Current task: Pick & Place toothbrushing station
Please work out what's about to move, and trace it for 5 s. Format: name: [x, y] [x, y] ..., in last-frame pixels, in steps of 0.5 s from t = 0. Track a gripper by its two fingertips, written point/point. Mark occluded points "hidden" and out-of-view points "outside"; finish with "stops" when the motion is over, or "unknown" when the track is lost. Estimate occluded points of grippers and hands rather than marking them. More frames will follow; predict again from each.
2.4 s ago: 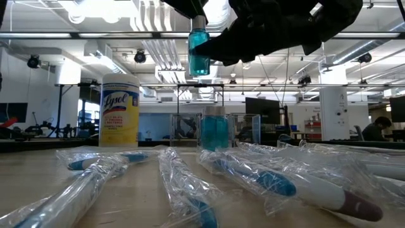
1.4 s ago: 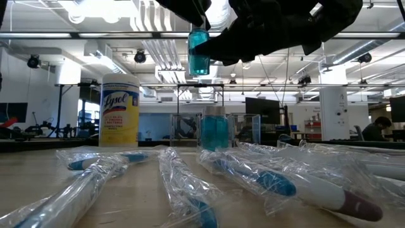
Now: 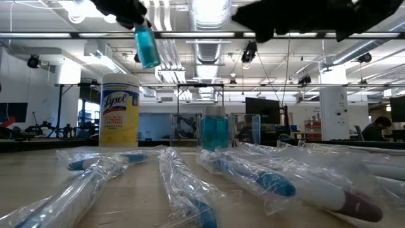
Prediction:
small blue mouthwash bottle: [146, 42] [145, 59] [190, 57] [216, 81] [219, 84] [217, 95] [217, 96] [218, 98] [219, 105] [220, 111] [221, 119]
robot's left gripper: [148, 26]/[144, 22] [145, 45]/[141, 42] [194, 40]/[191, 38] [217, 65]/[213, 66] [218, 69]/[213, 69] [216, 82]/[211, 82] [217, 84]/[212, 84] [220, 83]/[215, 84] [222, 82]/[218, 82] [223, 99]/[218, 99] [224, 104]/[219, 104]
robot's right gripper: [240, 6]/[234, 13] [274, 22]/[274, 22] [288, 40]/[288, 40] [285, 32]/[285, 33] [285, 37]/[284, 37] [283, 33]/[283, 33] stops

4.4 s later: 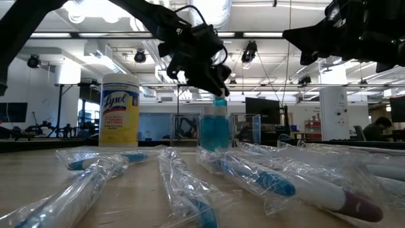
small blue mouthwash bottle: [220, 110] [221, 118] [221, 126] stops
robot's left gripper: [223, 95]/[218, 95] [224, 104]/[219, 104] [226, 104]/[216, 104] [220, 55]/[209, 51] outside [112, 13]/[112, 13] [105, 25]/[105, 25] [107, 44]/[107, 44] [107, 66]/[107, 66] [106, 72]/[106, 72] [106, 73]/[105, 73]
robot's right gripper: [282, 33]/[282, 34] [282, 34]/[282, 34] [282, 34]/[282, 34] [282, 34]/[282, 34] [282, 35]/[282, 35] [282, 35]/[282, 35] [282, 35]/[282, 35] [282, 35]/[282, 35] [281, 39]/[281, 39] [270, 61]/[270, 61] [314, 63]/[315, 63]

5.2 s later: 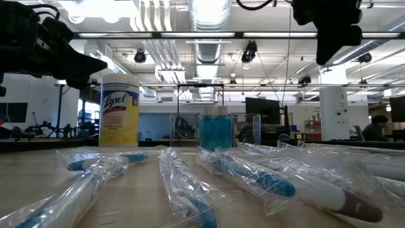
wrapped purple and white toothbrush: [356, 151] [356, 151] [356, 151] [356, 151] [345, 141] [290, 91] [235, 41] [262, 71] [269, 124] stops
robot's right gripper: [318, 65]/[320, 67] [330, 105]/[339, 106] [338, 138]/[345, 136] [344, 155]/[347, 151] [343, 154]/[343, 153] [306, 121]/[306, 121] [246, 13]/[247, 13] [257, 47]/[257, 47] [257, 53]/[257, 53] [268, 82]/[267, 83] [264, 115]/[262, 113]

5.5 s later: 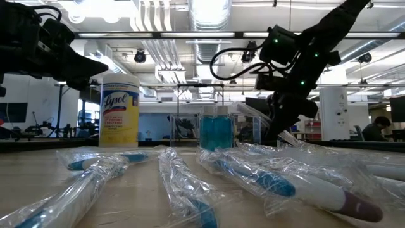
wrapped purple and white toothbrush: [270, 124] [266, 90] [242, 55] [234, 95] [234, 104] [232, 110] stops
robot's left gripper: [105, 77]/[105, 76] [105, 80]/[105, 79] [105, 82]/[105, 81] [105, 84]/[105, 84] [105, 85]/[105, 85] [106, 85]/[105, 85] [105, 83]/[104, 82] [100, 58]/[100, 58] [100, 53]/[99, 53] [100, 57]/[98, 56] [100, 57]/[98, 55]
robot's right gripper: [264, 138]/[263, 136] [253, 83]/[253, 83] [230, 56]/[230, 56] [222, 93]/[222, 93] [223, 104]/[224, 104] [222, 105]/[224, 106] [234, 63]/[237, 68] [292, 43]/[292, 44] [311, 36]/[310, 36] [311, 32]/[311, 32] [312, 31]/[311, 31]

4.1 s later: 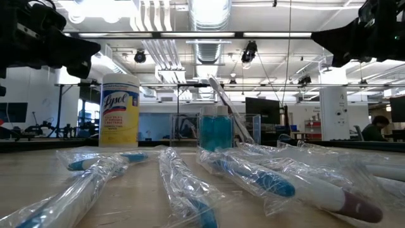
robot's left gripper: [100, 54]/[98, 53] [100, 57]/[98, 56] [100, 57]/[98, 55] [100, 57]/[98, 56] [100, 55]/[99, 53] [102, 26]/[101, 24] [133, 25]/[133, 25] [167, 86]/[167, 85] [168, 124]/[173, 118] [156, 147]/[161, 145] [144, 155]/[148, 156]
robot's right gripper: [311, 37]/[310, 37] [312, 31]/[311, 31] [312, 31]/[311, 31] [312, 31]/[311, 31] [305, 43]/[305, 43] [305, 46]/[305, 47] [305, 48]/[305, 48] [304, 51]/[304, 51] [306, 52]/[306, 52] stops

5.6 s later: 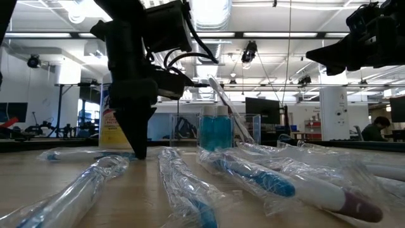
wrapped blue and white toothbrush: [108, 155] [146, 76] [166, 57] [176, 77] [185, 98] [190, 105] [194, 110] [197, 113] stops
robot's left gripper: [145, 154]/[145, 154] [172, 74]/[172, 73] outside [177, 50]/[177, 50] [186, 78]/[186, 78] [185, 93]/[186, 92] [181, 82]/[187, 78] [146, 56]/[145, 50] [117, 66]/[117, 66] [104, 72]/[104, 72] [92, 58]/[92, 58]
robot's right gripper: [306, 55]/[306, 55] [306, 54]/[306, 54] [306, 52]/[306, 52] [306, 48]/[306, 48] [306, 49]/[306, 49] [306, 48]/[306, 48] [306, 48]/[306, 48] [306, 48]/[306, 48] [306, 46]/[306, 46] [306, 46]/[306, 46] [304, 50]/[304, 50]

